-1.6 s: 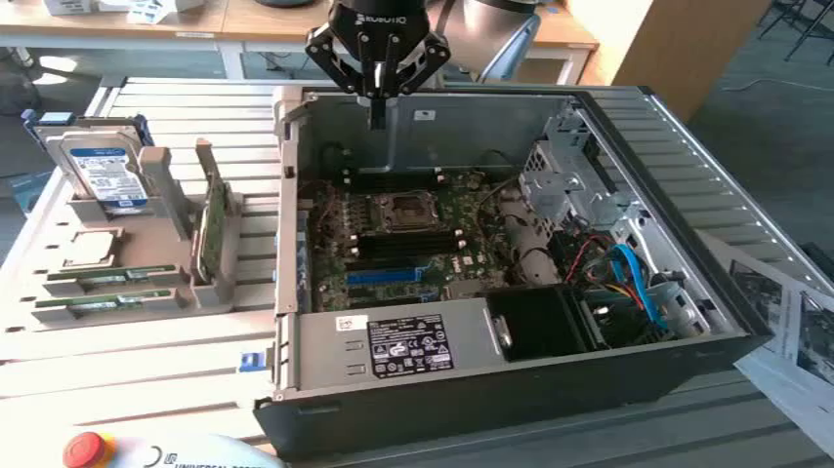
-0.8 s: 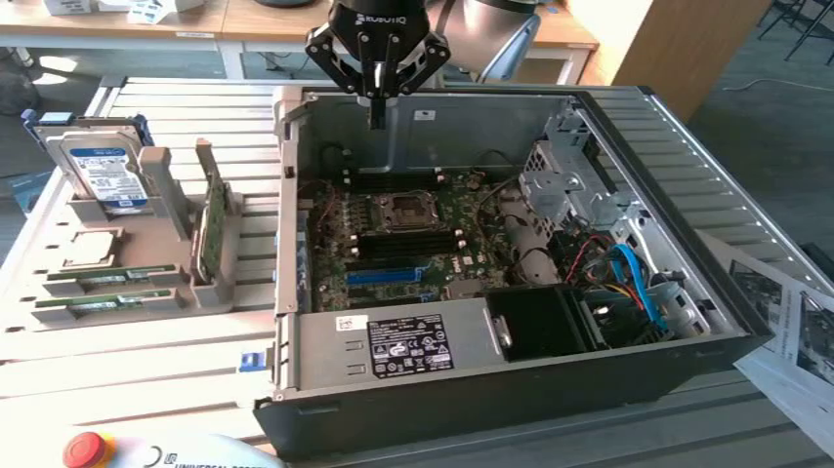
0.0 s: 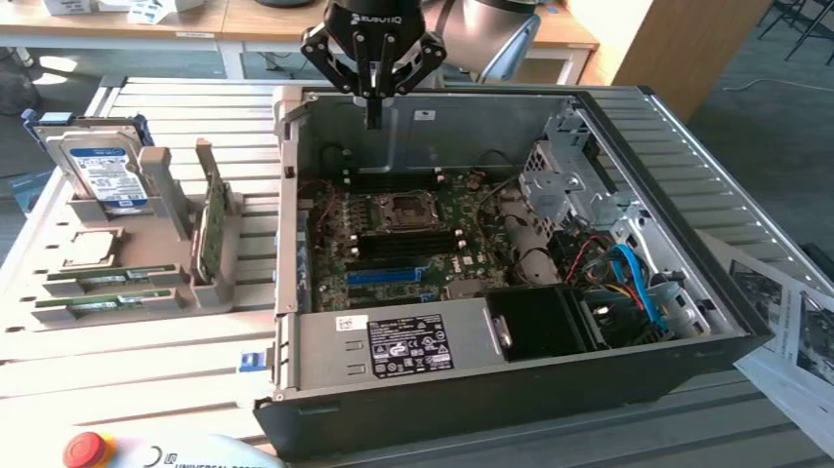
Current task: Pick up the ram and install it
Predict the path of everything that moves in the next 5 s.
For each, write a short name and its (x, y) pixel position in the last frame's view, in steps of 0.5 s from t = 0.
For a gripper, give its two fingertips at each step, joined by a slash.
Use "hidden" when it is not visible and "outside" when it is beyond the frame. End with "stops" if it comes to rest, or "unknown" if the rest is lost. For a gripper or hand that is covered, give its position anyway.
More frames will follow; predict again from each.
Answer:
gripper: (370, 125)/(370, 125) (363, 125)/(362, 125) (354, 125)/(353, 125) (344, 125)/(344, 125) (334, 125)/(333, 125) (326, 125)/(326, 125) (321, 125)/(321, 125) (317, 125)/(316, 125) (312, 125)/(311, 125) (306, 126)/(305, 126) (299, 126)/(299, 126)

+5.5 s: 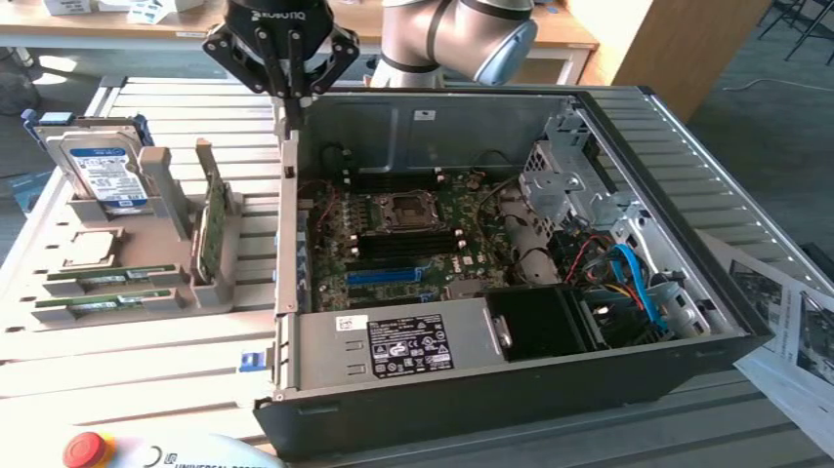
gripper: (293, 126)/(292, 126) (286, 126)/(286, 126) (279, 126)/(279, 126) (272, 126)/(271, 126) (265, 126)/(264, 126) (256, 126)/(256, 126) (247, 127)/(246, 127) (236, 127)/(235, 127) (225, 127)/(224, 127) (214, 127)/(213, 127) (203, 127)/(203, 127)

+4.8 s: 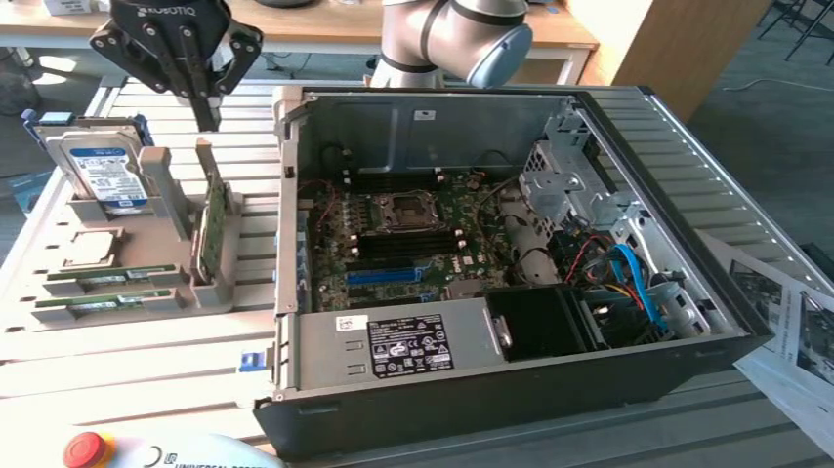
gripper: (208, 127)/(207, 127) (197, 127)/(197, 127) (187, 127)/(186, 127) (177, 128)/(176, 128) (167, 128)/(166, 128) (157, 128)/(156, 128) (145, 128)/(145, 128) (134, 128)/(133, 128) (122, 129)/(121, 129) (111, 129)/(110, 129) (99, 129)/(98, 129)

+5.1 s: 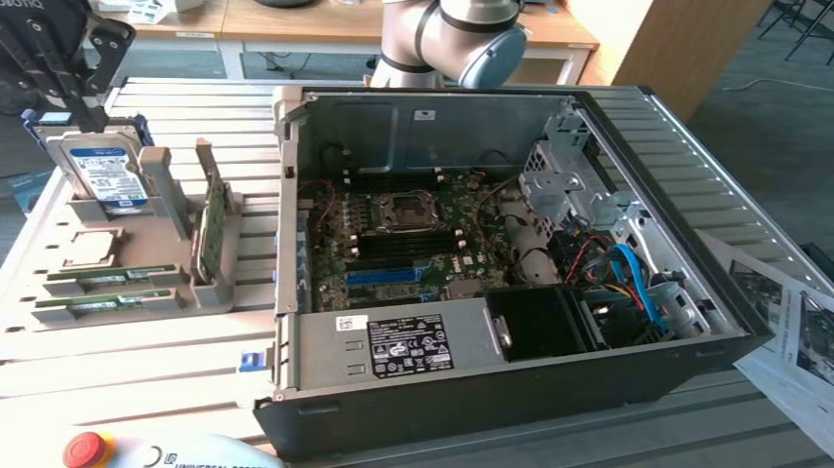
gripper: (96, 129)/(96, 129) (85, 129)/(84, 129) (74, 130)/(73, 130) (66, 130)/(65, 130) (66, 130)/(65, 130) (66, 131)/(65, 131) (67, 133)/(67, 133) (67, 134)/(66, 134) stops

